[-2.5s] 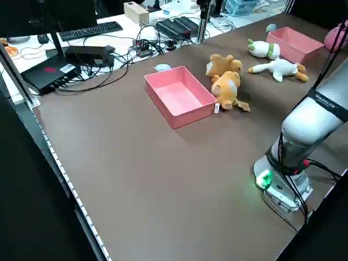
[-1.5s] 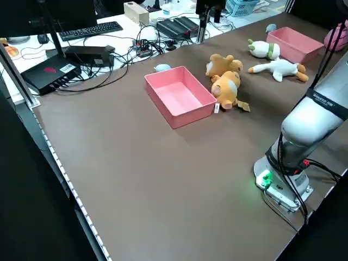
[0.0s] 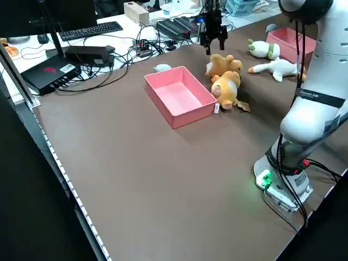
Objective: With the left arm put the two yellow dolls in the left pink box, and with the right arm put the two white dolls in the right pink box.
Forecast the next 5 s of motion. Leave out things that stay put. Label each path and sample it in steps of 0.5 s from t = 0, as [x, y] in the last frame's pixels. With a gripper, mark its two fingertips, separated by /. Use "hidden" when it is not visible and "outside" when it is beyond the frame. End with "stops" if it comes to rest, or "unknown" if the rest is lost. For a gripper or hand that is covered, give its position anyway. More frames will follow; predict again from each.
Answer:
orange-yellow plush doll with tag: [227, 91] [227, 91] [227, 91] [227, 91] [227, 91] [227, 92] [223, 84] [217, 71] [209, 64] [193, 72] [183, 79]
white and green plush doll: [264, 49] [264, 49] [264, 49] [264, 50] [264, 50] [263, 49] [269, 44] [280, 35] [289, 31] [294, 35] [297, 39]
robot's left gripper: [221, 49]/[209, 54] [230, 64]/[217, 66] [222, 72]/[211, 75] [220, 76]/[211, 78] [219, 78]/[211, 80] [217, 80]/[213, 81] [217, 78]/[217, 79] [217, 61]/[216, 62] [210, 43]/[209, 43] [189, 42]/[189, 42] [181, 67]/[181, 67]
robot's right gripper: [291, 17]/[290, 22] [278, 33]/[279, 39] [270, 43]/[271, 49] [268, 44]/[270, 50] [266, 46]/[268, 52] [266, 48]/[266, 50] [267, 37]/[268, 38] [294, 19]/[294, 20] [306, 29]/[306, 30] [306, 33]/[306, 33] [305, 34]/[307, 37]

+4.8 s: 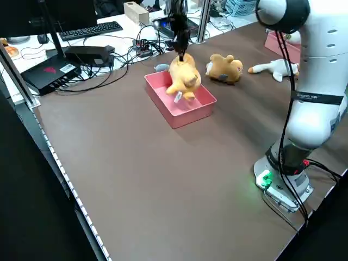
orange-yellow plush doll with tag: [184, 77] [181, 83] [179, 88] stops
tan-yellow plush doll: [225, 69] [225, 69] [225, 69] [225, 69] [225, 69] [225, 69] [224, 69] [220, 69] [212, 68] [204, 67] [199, 70]
white plush goose: [279, 69] [279, 69] [279, 69] [279, 70] [279, 70] [279, 70] [281, 56] [282, 49] hidden hidden hidden
robot's left gripper: [184, 57]/[184, 57] [178, 72]/[178, 72] [178, 73]/[174, 75] [189, 58]/[182, 63] [206, 45]/[204, 52] [216, 51]/[216, 58] [223, 58]/[224, 65] [221, 63]/[222, 67] [216, 60]/[216, 60] [206, 51]/[204, 52] [197, 66]/[195, 67]
robot's right gripper: [305, 35]/[306, 36] [306, 30]/[309, 34] [299, 27]/[304, 33] [285, 46]/[291, 53] [281, 61]/[288, 68] [279, 65]/[283, 70] [281, 62]/[283, 65] [292, 26]/[293, 27] [293, 22]/[294, 23] [287, 29]/[288, 30] [284, 35]/[285, 37]

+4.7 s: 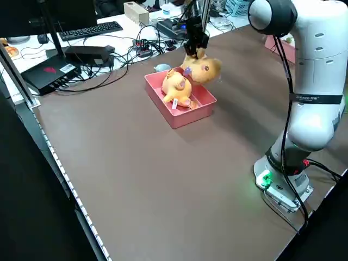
tan-yellow plush doll: [201, 66] [198, 74] [195, 81] [195, 83] [196, 80] stops
robot's left gripper: [201, 59]/[199, 60] [195, 72]/[193, 73] [194, 78]/[192, 79] [196, 70]/[183, 76] [197, 58]/[182, 64] [197, 52]/[182, 58] [198, 33]/[182, 37] [203, 23]/[188, 27] [208, 17]/[194, 20] [218, 9]/[204, 12] [221, 15]/[208, 20]
robot's right gripper: [285, 33]/[286, 34] [283, 33]/[286, 37] [289, 15]/[292, 21] outside outside outside stops

